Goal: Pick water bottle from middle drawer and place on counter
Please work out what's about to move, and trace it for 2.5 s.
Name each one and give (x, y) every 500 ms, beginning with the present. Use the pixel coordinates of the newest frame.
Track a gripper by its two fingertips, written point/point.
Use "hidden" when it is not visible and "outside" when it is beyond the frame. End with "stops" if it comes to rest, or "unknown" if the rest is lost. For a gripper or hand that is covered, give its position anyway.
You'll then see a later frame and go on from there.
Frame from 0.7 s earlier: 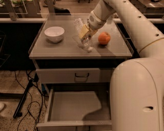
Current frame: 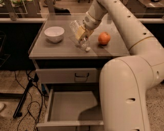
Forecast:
clear plastic water bottle: (80, 36) (76, 37) (75, 38) stops
robot gripper: (77, 40)/(85, 37) (74, 41)/(81, 38) (73, 42)/(80, 39) (73, 42)/(80, 39) (73, 42)/(80, 39) (71, 43)/(81, 39)

